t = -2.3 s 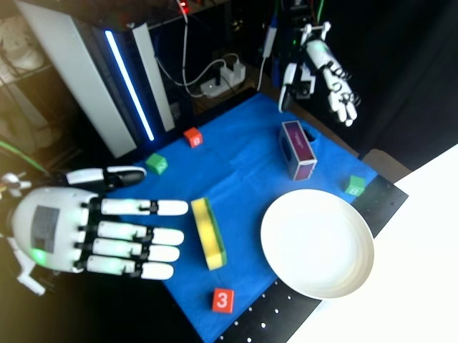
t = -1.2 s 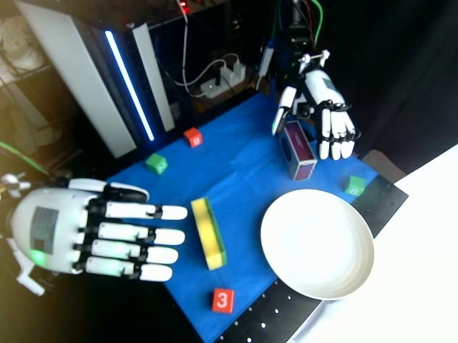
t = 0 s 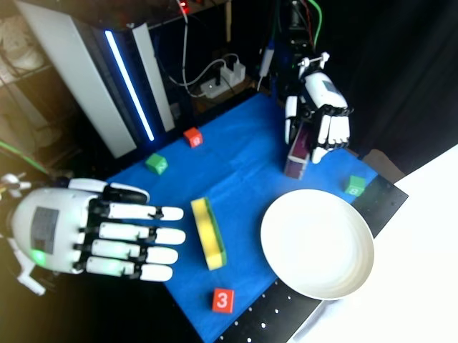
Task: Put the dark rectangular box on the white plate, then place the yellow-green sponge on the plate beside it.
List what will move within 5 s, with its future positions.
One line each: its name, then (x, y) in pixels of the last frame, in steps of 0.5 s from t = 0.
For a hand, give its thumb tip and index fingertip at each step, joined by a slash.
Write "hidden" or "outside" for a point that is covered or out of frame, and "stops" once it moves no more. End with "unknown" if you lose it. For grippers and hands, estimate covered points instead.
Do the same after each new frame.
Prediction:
dark purple rectangular box: (299, 149) (294, 152) (326, 167) (352, 202) (328, 230) (314, 241) stops
yellow-green sponge: (209, 233) (209, 233) (209, 233) (209, 233) (209, 233) (209, 233) (209, 233) (209, 233) (230, 231) (235, 230) (235, 230)
left robot hand: (147, 198)/(182, 214) (148, 198)/(183, 213) (150, 199)/(184, 213) (157, 194)/(193, 207) (161, 192)/(197, 204) (163, 194)/(200, 203) (164, 198)/(203, 204) (175, 207)/(225, 216) (199, 216)/(251, 214) (207, 218)/(254, 212) (214, 221)/(255, 215)
right robot hand: (288, 143)/(315, 161) (284, 142)/(303, 161) (313, 154)/(338, 176) (337, 190)/(366, 217) (334, 204)/(370, 238) (315, 182)/(360, 215) (288, 140)/(343, 166) (270, 112)/(316, 125) (268, 104)/(314, 112) (269, 102)/(317, 108) (269, 101)/(318, 107)

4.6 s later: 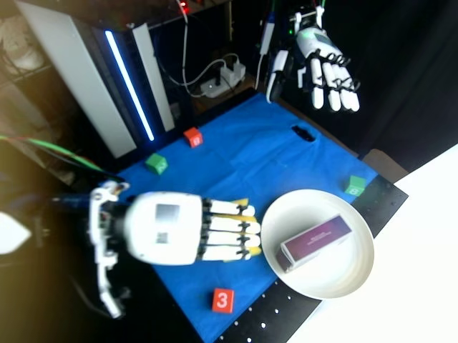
left robot hand: (208, 219)/(254, 212) (215, 221)/(256, 216) (220, 222)/(256, 218) (222, 221)/(254, 216) (224, 220)/(252, 215) (224, 219)/(250, 215) (217, 216)/(241, 211) (210, 212)/(235, 205) (206, 215)/(258, 210) (210, 224)/(263, 222) (204, 234)/(255, 239)

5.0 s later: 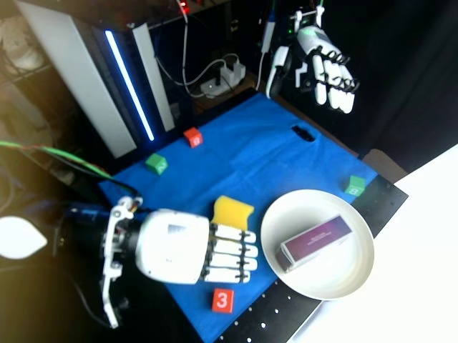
yellow-green sponge: (229, 229) (229, 229) (228, 227) (218, 205) (250, 203) (283, 200) (301, 204) (301, 208) (304, 216) stops
left robot hand: (204, 234)/(255, 239) (206, 236)/(255, 242) (213, 232)/(245, 239) (200, 209)/(233, 211) (233, 206)/(266, 208) (266, 203)/(300, 206) (284, 206)/(319, 211) (283, 209)/(325, 213) (279, 208)/(355, 209) (262, 195)/(351, 187) (170, 160)/(221, 142)
right robot hand: (268, 97)/(321, 104) (269, 97)/(321, 104) (270, 97)/(323, 102) (270, 99)/(321, 104) (271, 98)/(323, 103) (271, 98)/(324, 101) (270, 97)/(323, 101) (270, 97)/(324, 101) (270, 97)/(324, 101) (270, 95)/(325, 98) (266, 79)/(322, 74)

